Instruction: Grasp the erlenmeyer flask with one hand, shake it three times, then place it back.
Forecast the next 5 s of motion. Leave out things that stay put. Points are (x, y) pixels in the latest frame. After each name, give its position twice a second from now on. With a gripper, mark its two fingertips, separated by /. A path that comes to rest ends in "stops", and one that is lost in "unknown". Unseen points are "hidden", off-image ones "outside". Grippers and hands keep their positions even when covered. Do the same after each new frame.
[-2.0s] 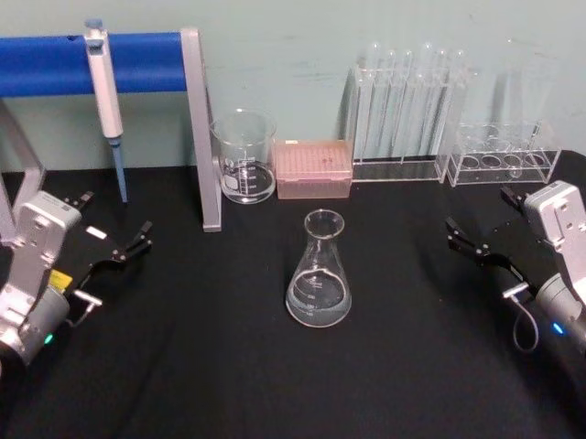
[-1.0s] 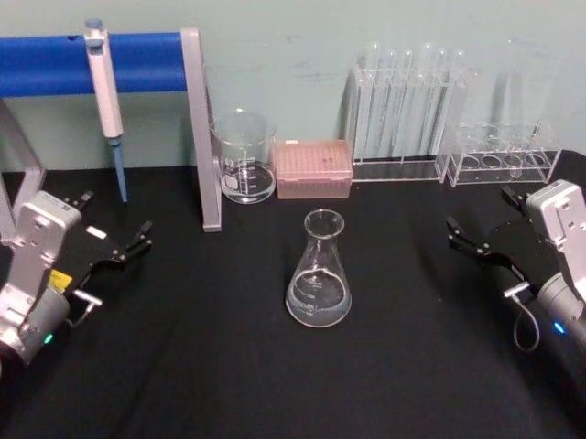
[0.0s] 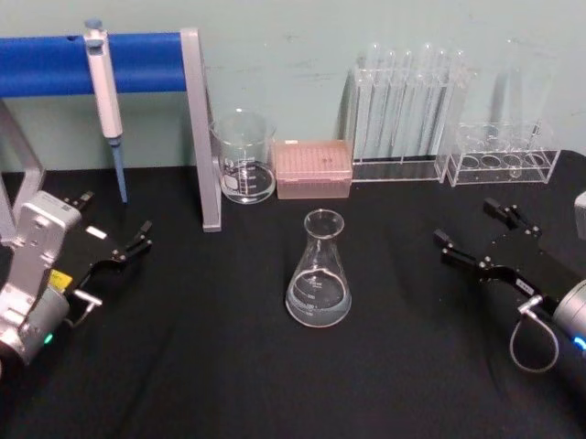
robot's right gripper: (441, 237)/(488, 207) (392, 265)/(432, 227) (360, 281)/(394, 240) (335, 276)/(366, 234) (314, 265)/(344, 226) (307, 258)/(336, 220) (304, 256)/(333, 218) (302, 256)/(332, 218) (303, 254)/(331, 219) (309, 245)/(324, 226) (310, 244)/(324, 227)

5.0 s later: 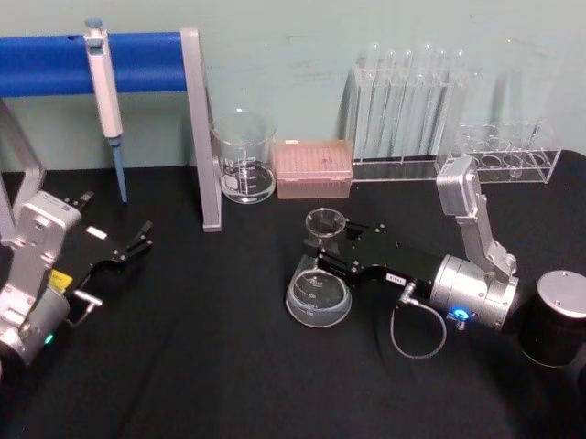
glass erlenmeyer flask: (320, 273) (329, 264) (372, 216) (419, 183) (404, 183) (399, 186) (399, 189) (400, 191) (435, 190) (412, 199) (345, 220)
robot's right gripper: (310, 244)/(324, 227) (321, 233)/(336, 217) (367, 178)/(386, 168) (427, 141)/(452, 134) (412, 145)/(436, 137) (328, 181)/(348, 166) (308, 189)/(327, 172) (377, 161)/(399, 149) (453, 152)/(477, 144) (417, 160)/(440, 150) (322, 192)/(342, 176)

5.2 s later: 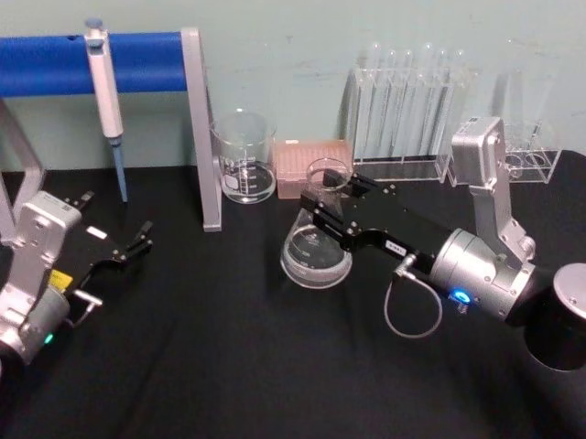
glass erlenmeyer flask: (319, 230) (340, 219) (420, 202) (391, 211) (362, 220) (332, 229) (324, 231) (321, 237) (322, 250) (322, 261) (320, 266)
robot's right gripper: (310, 197)/(329, 180) (332, 186)/(352, 170) (420, 167)/(443, 157) (439, 171)/(463, 162) (365, 185)/(385, 172) (321, 196)/(340, 181) (314, 198)/(332, 183) (311, 202)/(329, 186) (311, 218)/(328, 202) (310, 230)/(326, 215) (307, 236)/(323, 220)

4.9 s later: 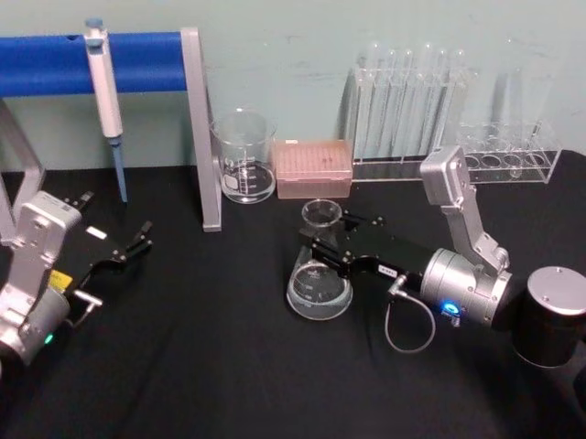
robot's right gripper: (307, 234)/(323, 218) (307, 240)/(323, 224) (308, 240)/(323, 224) (308, 241)/(323, 225) (300, 250)/(331, 219) (299, 251)/(333, 217) (304, 254)/(337, 219) (331, 272)/(362, 236) (381, 261)/(418, 231) (405, 201)/(453, 178) (402, 205)/(451, 188)

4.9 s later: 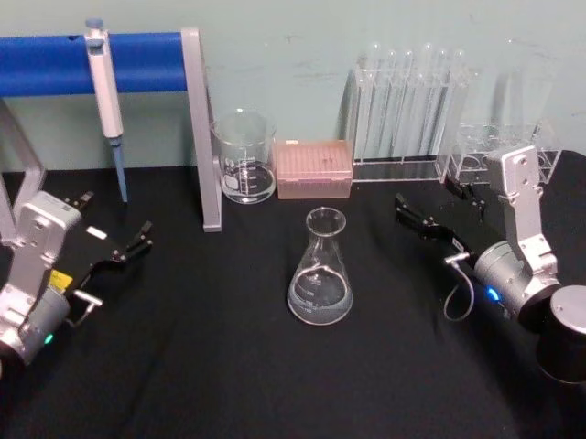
robot's right gripper: (403, 201)/(452, 183) (396, 216)/(444, 200) stops

